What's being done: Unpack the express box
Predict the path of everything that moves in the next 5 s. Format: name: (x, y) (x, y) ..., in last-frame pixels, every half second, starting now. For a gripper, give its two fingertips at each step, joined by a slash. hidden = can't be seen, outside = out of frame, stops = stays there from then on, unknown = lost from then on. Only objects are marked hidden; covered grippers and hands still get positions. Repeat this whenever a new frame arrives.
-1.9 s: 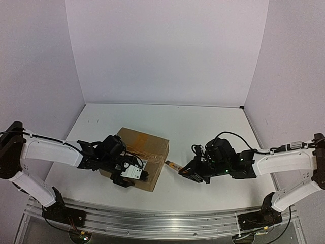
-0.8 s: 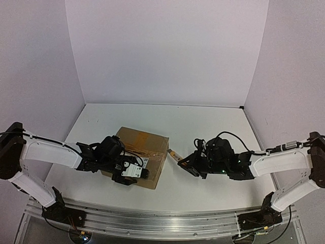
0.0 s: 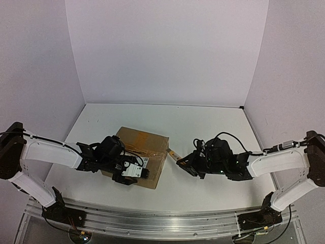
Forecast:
orange utility knife: (180, 161) (179, 162) (178, 160) (178, 160) (178, 161) (177, 169) (176, 178) (178, 180) (186, 162) (182, 157) (182, 155)
robot's left gripper: (139, 167)/(136, 181) (139, 167)/(136, 181) (140, 167)/(137, 181) (140, 167)/(138, 180) (141, 167)/(139, 180) (143, 166)/(141, 179) stops
robot's right gripper: (178, 163)/(180, 165) (177, 164)/(179, 166) (176, 163)/(178, 165) (175, 163)/(176, 165) (174, 164)/(176, 166) (172, 174)/(174, 176) (172, 180)/(174, 182) (175, 190)/(177, 192) (186, 167)/(188, 169) (176, 159)/(178, 161) (180, 156)/(182, 158)

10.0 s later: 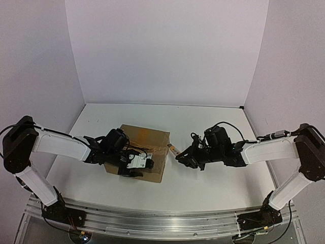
taped cardboard box: (138, 153) (139, 153) (139, 154) (139, 154) (139, 154) (139, 152) (138, 153) (139, 155) (139, 163) (120, 153) (127, 154)
orange utility knife: (180, 156) (180, 158) (179, 162) (178, 167) (177, 174) (184, 185) (191, 167) (194, 157) (195, 154) (191, 141) (191, 146)
robot's left gripper: (144, 164)/(142, 175) (144, 164)/(142, 176) (144, 164)/(142, 176) (144, 164)/(142, 175) (144, 164)/(142, 175) (145, 161)/(143, 174) (147, 139)/(146, 155) (137, 128)/(138, 138) (130, 140)/(132, 144) (94, 151)/(102, 152) (95, 140)/(94, 157)
robot's right gripper: (176, 159)/(178, 160) (175, 161)/(176, 163) (174, 165)/(176, 167) (173, 171)/(175, 173) (173, 181)/(175, 183) (182, 189)/(184, 191) (192, 160)/(195, 162) (191, 161)/(194, 162) (193, 158)/(196, 159) (188, 145)/(191, 146) (188, 149)/(191, 150)

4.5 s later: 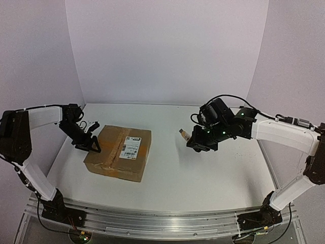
taped cardboard box: (120, 153) (127, 154) (134, 155) (141, 156) (150, 156) (158, 156) (156, 156) (151, 156) stops
orange utility knife: (191, 141) (191, 146) (192, 152) (197, 154) (203, 157) (210, 159) (202, 159) (193, 151) (197, 146) stops
robot's left gripper: (92, 150)/(100, 151) (95, 143)/(95, 156) (108, 135)/(100, 155) (122, 163)/(110, 176) (155, 168)/(152, 183) (158, 168)/(152, 187) (139, 129)/(136, 144) (123, 150)/(120, 162) (119, 132)/(118, 148) (152, 164)/(145, 184) (150, 164)/(146, 182)
robot's right gripper: (188, 145)/(191, 146) (188, 148)/(191, 149) (190, 158)/(193, 159) (189, 157)/(192, 158) (194, 154)/(197, 155) (206, 157)/(209, 158) (202, 167)/(205, 169) (188, 154)/(191, 155) (194, 151)/(197, 152) (196, 154)/(198, 155) (194, 150)/(196, 151)

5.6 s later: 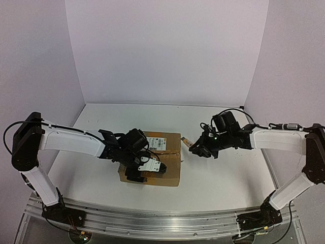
orange utility knife: (193, 147) (193, 146) (192, 146) (191, 147) (192, 148) (192, 150) (191, 158) (190, 167) (189, 173) (191, 178) (194, 171)
robot's left gripper: (150, 165)/(146, 181) (149, 165)/(145, 181) (149, 165)/(145, 181) (149, 165)/(145, 181) (154, 164)/(149, 184) (158, 164)/(154, 182) (156, 165)/(154, 180) (154, 163)/(152, 177) (154, 163)/(152, 177) (153, 163)/(151, 176) (146, 166)/(143, 179)
robot's right gripper: (190, 150)/(192, 152) (190, 149)/(192, 151) (189, 149)/(191, 151) (188, 150)/(190, 152) (189, 153)/(190, 155) (188, 154)/(190, 156) (188, 162)/(190, 164) (185, 176)/(187, 178) (184, 183)/(186, 185) (187, 193)/(189, 194) (188, 178)/(190, 179)

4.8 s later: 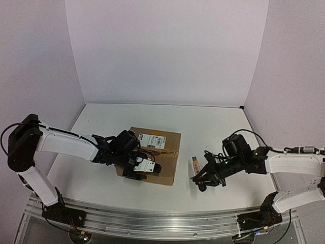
orange utility knife: (198, 174) (185, 167) (184, 166) (190, 167) (195, 168) (199, 170) stops
robot's left gripper: (149, 165)/(145, 178) (144, 166)/(140, 179) (144, 167)/(140, 179) (145, 167)/(140, 179) (145, 166)/(140, 179) (144, 166)/(140, 180) (144, 163)/(139, 180) (122, 134)/(127, 149) (109, 145)/(120, 151) (111, 154)/(119, 156) (113, 154)/(120, 155)
robot's right gripper: (194, 181)/(195, 183) (182, 175)/(184, 176) (181, 171)/(182, 172) (181, 170)/(182, 172) (187, 171)/(189, 173) (194, 174)/(196, 176) (203, 163)/(217, 171) (155, 145)/(169, 130) (148, 160)/(154, 141) (146, 156)/(151, 138) (147, 152)/(148, 137)

